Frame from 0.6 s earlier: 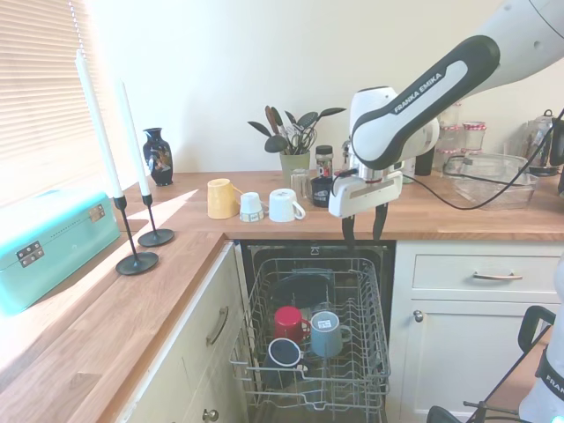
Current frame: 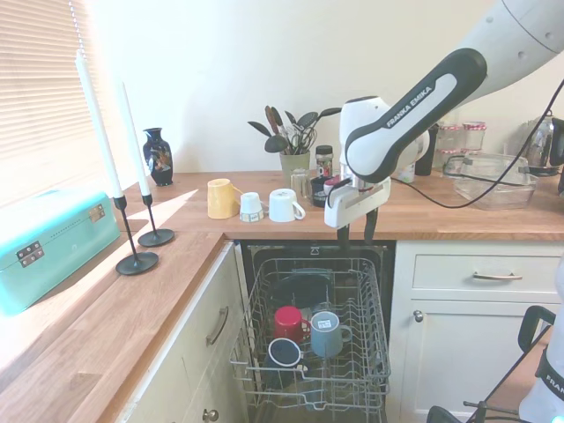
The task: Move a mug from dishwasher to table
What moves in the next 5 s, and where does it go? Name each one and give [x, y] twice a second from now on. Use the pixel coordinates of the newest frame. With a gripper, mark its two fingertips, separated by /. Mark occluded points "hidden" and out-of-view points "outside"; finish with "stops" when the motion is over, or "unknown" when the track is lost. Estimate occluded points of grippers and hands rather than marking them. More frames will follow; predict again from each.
gripper: [368, 243]/[347, 256] [350, 275]/[336, 295] [347, 287]/[339, 307] [342, 305]/[337, 326] [336, 318]/[333, 341] [337, 324]/[334, 346] [340, 328]/[338, 350] [341, 328]/[339, 350] [341, 330]/[340, 353] [342, 332]/[340, 352] [342, 337]/[341, 346]

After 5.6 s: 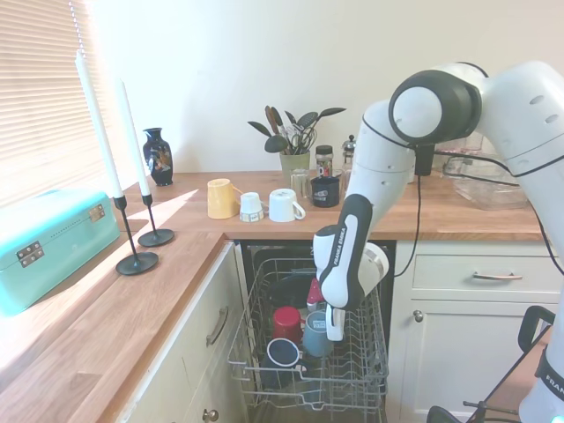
light blue mug: [320, 334] [317, 330] [311, 317] [301, 299] [298, 273] [294, 247] [305, 225] [324, 214] [326, 212] [320, 210] [317, 208]
gripper: [341, 343]/[341, 346] [339, 336]/[339, 339] [334, 321]/[334, 323] [319, 303]/[318, 305] [311, 289]/[310, 292] [305, 262]/[304, 264] [321, 231]/[319, 233] [342, 225]/[340, 225] [339, 225]/[338, 226] [336, 222]/[334, 222] [330, 221]/[328, 222]

